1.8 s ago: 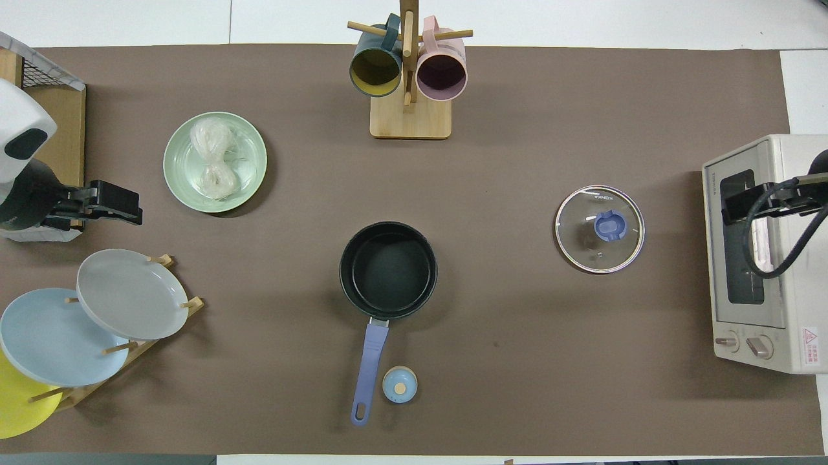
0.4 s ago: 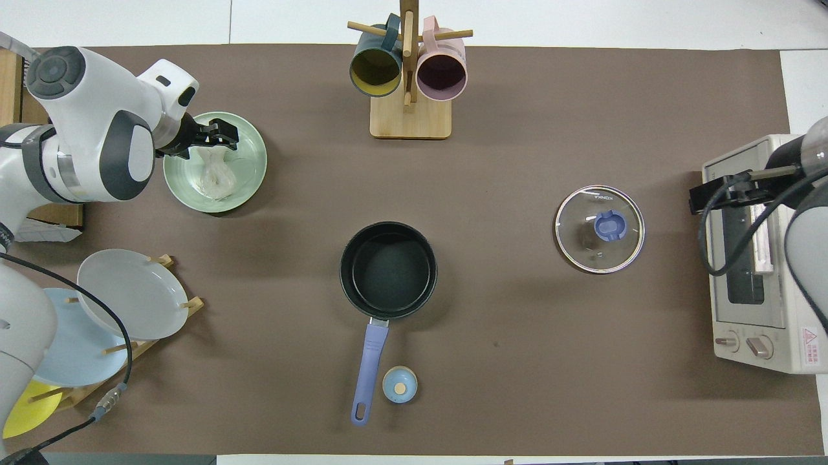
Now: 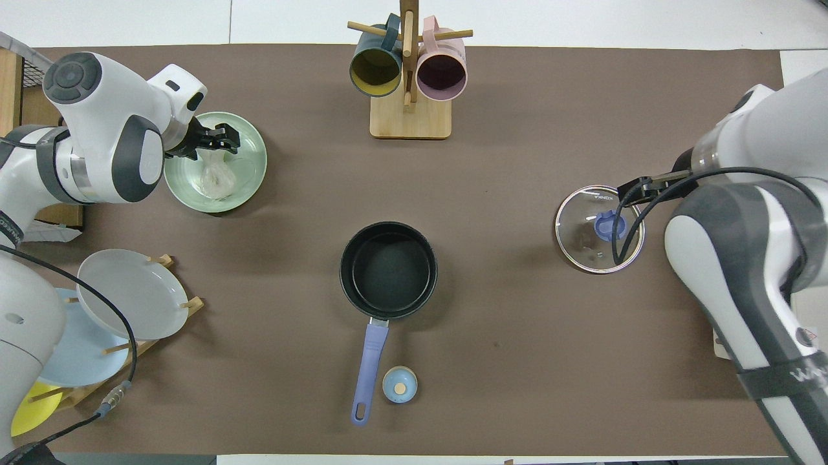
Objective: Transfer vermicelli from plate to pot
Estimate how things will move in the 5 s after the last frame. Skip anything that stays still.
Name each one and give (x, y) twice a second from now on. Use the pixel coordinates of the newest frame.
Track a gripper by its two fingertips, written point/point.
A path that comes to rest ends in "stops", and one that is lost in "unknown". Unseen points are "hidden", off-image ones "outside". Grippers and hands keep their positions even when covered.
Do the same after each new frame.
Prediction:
white vermicelli bundle: (215, 159) (240, 177) (265, 195) (378, 262) (391, 281) (391, 282) (389, 277) (386, 273) (384, 271) (384, 271) hidden
glass lid with blue knob: (599, 229) (599, 229) (599, 229) (599, 229) (599, 229) (599, 229) (598, 225) (582, 217) (519, 225) (437, 253) hidden
robot's left gripper: (231, 145)/(192, 151) (221, 150)/(208, 152) (265, 165)/(250, 169) (390, 234)/(375, 239) (393, 261)/(381, 264) (394, 263)/(382, 267) (395, 261)/(384, 264) (378, 216)/(328, 233) (213, 172)/(151, 189) (199, 200)/(135, 211) (200, 223)/(134, 233)
robot's right gripper: (685, 191)/(628, 199) (641, 216)/(592, 222) (633, 224)/(586, 230) (629, 223)/(583, 232) (628, 224)/(586, 234) (623, 225)/(592, 233) (623, 224)/(592, 232) (618, 211)/(585, 221) (549, 213)/(511, 221) (462, 248)/(424, 251) (418, 270)/(381, 271)

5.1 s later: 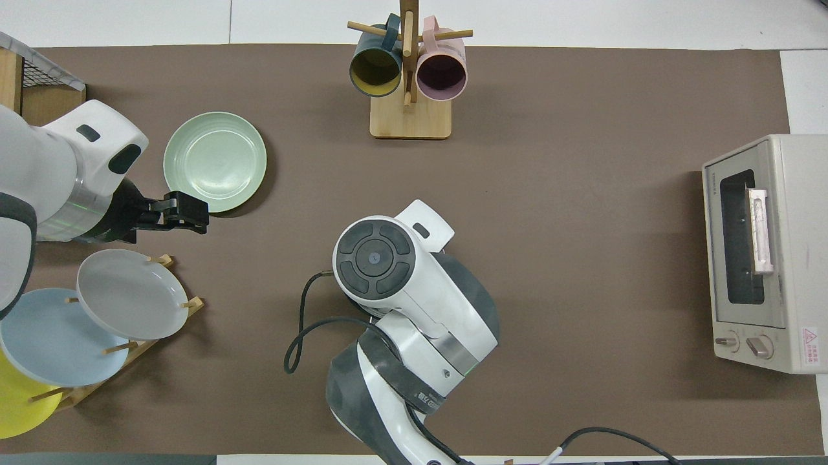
robot's left gripper: (198, 224)/(132, 234) (180, 219)/(113, 230) (174, 220)/(106, 231) stops
robot's right gripper: (415, 272)/(379, 273) (408, 272)/(372, 273) (406, 273)/(370, 274) (407, 273)/(369, 274) (444, 239)/(390, 237) (609, 191)/(541, 190) (736, 196)/(665, 199) (744, 205)/(675, 208) (759, 209)/(687, 213) (779, 216)/(707, 216) (782, 214)/(709, 214)

